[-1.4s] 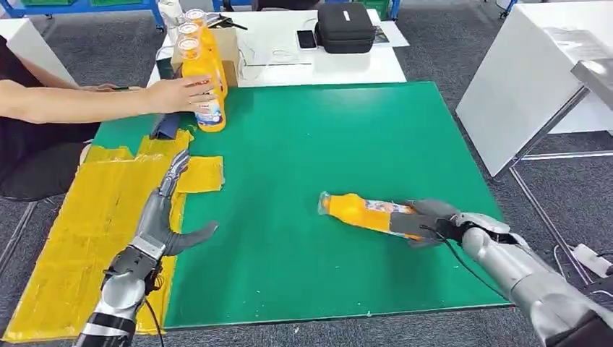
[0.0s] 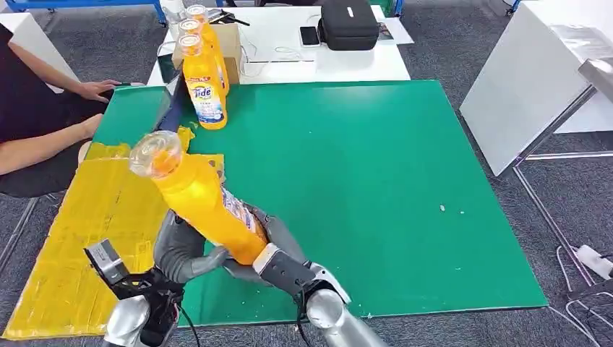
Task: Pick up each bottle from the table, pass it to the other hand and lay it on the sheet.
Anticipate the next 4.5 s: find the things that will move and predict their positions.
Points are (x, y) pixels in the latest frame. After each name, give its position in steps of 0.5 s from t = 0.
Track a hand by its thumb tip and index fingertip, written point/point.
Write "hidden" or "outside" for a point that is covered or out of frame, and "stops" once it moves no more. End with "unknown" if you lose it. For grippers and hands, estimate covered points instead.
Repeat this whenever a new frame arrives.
orange detergent bottle: (204, 202) (198, 210) (192, 220) (197, 232) (200, 239) (191, 231) (147, 229) (144, 223) (150, 209) (150, 209)
left robot hand: (226, 250)/(213, 173) (223, 247)/(212, 168) (222, 252)/(209, 179) (229, 261)/(216, 196) (228, 263)/(215, 200) (209, 253)/(199, 195) (165, 243)/(167, 198) (158, 241)/(157, 194) (185, 227)/(152, 173) (148, 211)/(158, 171)
right robot hand: (225, 263)/(237, 201) (220, 269)/(231, 208) (217, 277)/(220, 208) (231, 269)/(234, 198) (279, 233)/(305, 165) (291, 227)/(318, 158) (295, 221)/(320, 150) (293, 219)/(318, 147) (291, 223)/(313, 153) (306, 224)/(308, 156)

